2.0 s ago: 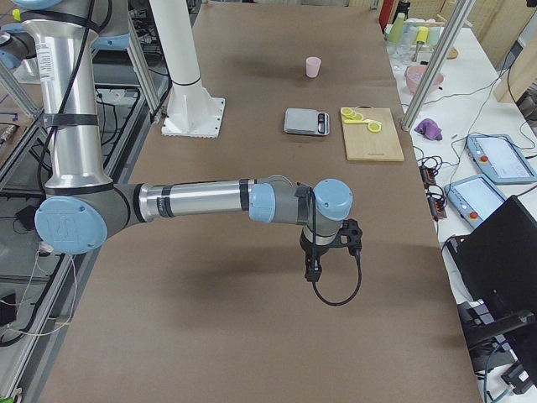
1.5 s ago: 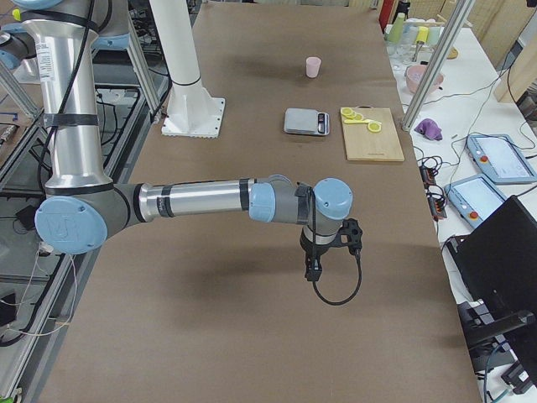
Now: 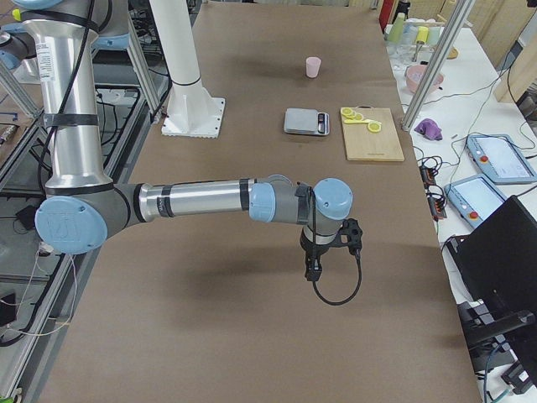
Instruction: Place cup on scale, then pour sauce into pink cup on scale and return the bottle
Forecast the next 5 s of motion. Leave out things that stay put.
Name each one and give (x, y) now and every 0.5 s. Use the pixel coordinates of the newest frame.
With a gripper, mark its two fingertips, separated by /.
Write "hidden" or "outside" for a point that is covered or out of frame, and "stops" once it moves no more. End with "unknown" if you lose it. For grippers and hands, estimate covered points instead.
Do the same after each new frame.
robot's left gripper: outside outside outside outside outside outside (311, 4)/(313, 11) (309, 23)/(312, 31) (316, 39)/(319, 48) (316, 53)/(320, 61) (313, 54)/(317, 62)
robot's right gripper: (306, 246)/(309, 276) (307, 246)/(309, 275) (307, 245)/(310, 275) (311, 241)/(315, 270) (319, 230)/(324, 259) (318, 229)/(323, 258) (315, 227)/(321, 255) (317, 221)/(322, 249) stops

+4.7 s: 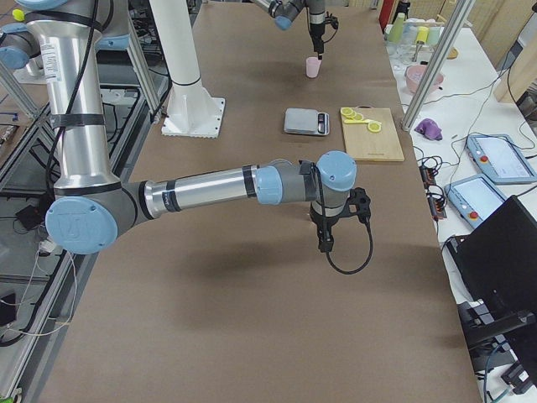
pink plastic cup: (313, 67) (313, 67) (313, 67) (313, 67) (312, 67) (310, 64) (313, 59) (314, 75) (314, 90) (314, 102) (311, 104)
robot's left gripper: (314, 54)/(318, 62) (312, 55)/(315, 63) (309, 59)/(312, 66) (308, 62)/(309, 66) (308, 62)/(309, 64) (306, 60)/(307, 60) (309, 55)/(309, 55) (306, 71)/(306, 71) (307, 91)/(308, 91) (307, 99)/(308, 99) (303, 102)/(303, 102)

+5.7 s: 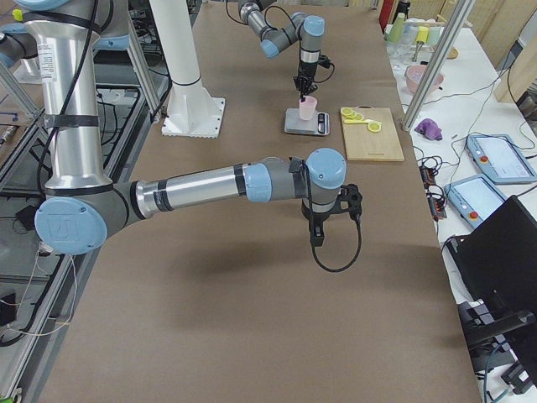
robot's left gripper: (302, 103)/(302, 103) (298, 99)/(307, 105) (295, 90)/(307, 97) (297, 68)/(309, 74) (303, 57)/(314, 62) stops
robot's right gripper: (311, 212)/(314, 240) (311, 210)/(313, 238) (312, 208)/(313, 236) (312, 198)/(316, 224) (294, 177)/(299, 201) (288, 181)/(293, 204) (296, 189)/(302, 210) (301, 195)/(309, 215) (302, 187)/(312, 206) (307, 197)/(318, 215) (313, 191)/(324, 208)

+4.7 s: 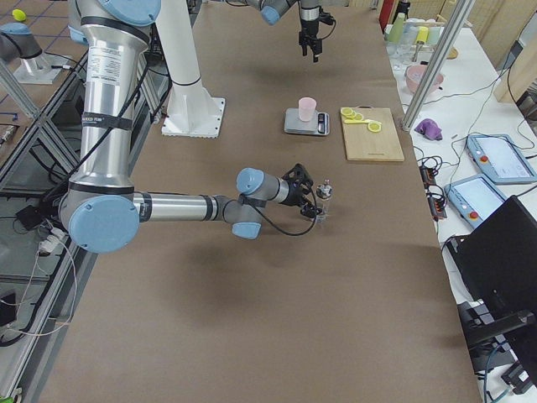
clear glass sauce bottle: (321, 204) (321, 204) (321, 204) (321, 204) (321, 204) (322, 203) (323, 199) (326, 191) (333, 170) (341, 148) (344, 132)
robot's left gripper: (304, 58)/(314, 64) (304, 59)/(314, 65) (305, 60)/(315, 66) (306, 60)/(316, 66) (306, 60)/(316, 66) (306, 60)/(316, 66) (306, 60)/(316, 66) (306, 60)/(316, 66) (308, 57)/(317, 63) (312, 53)/(320, 59) (314, 48)/(322, 54)
robot's right gripper: (310, 194)/(321, 211) (315, 192)/(326, 209) (316, 193)/(327, 210) (318, 193)/(329, 210) (319, 193)/(329, 210) (318, 196)/(329, 212) (320, 198)/(328, 210) (329, 186)/(337, 198) (347, 161)/(355, 171) (354, 140)/(362, 147) (337, 131)/(344, 133)

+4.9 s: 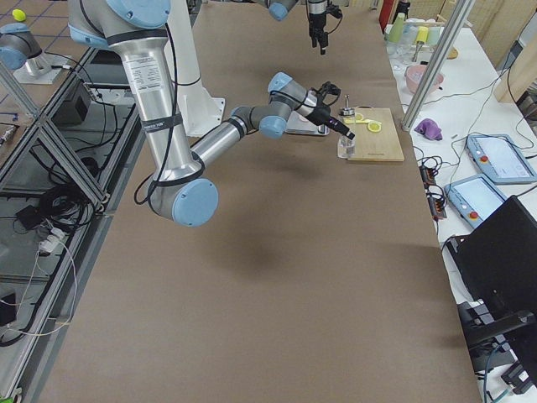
clear glass sauce bottle: (347, 133) (335, 129) (323, 125) (315, 122) (315, 124) (316, 123) (317, 122) (319, 122) stops
robot's right gripper: (342, 133)/(350, 136) (324, 129)/(330, 127) (318, 126)/(324, 121) (316, 128)/(321, 120) (316, 131)/(320, 121) (318, 128)/(321, 118) (319, 125)/(323, 115) (323, 125)/(325, 114) stops

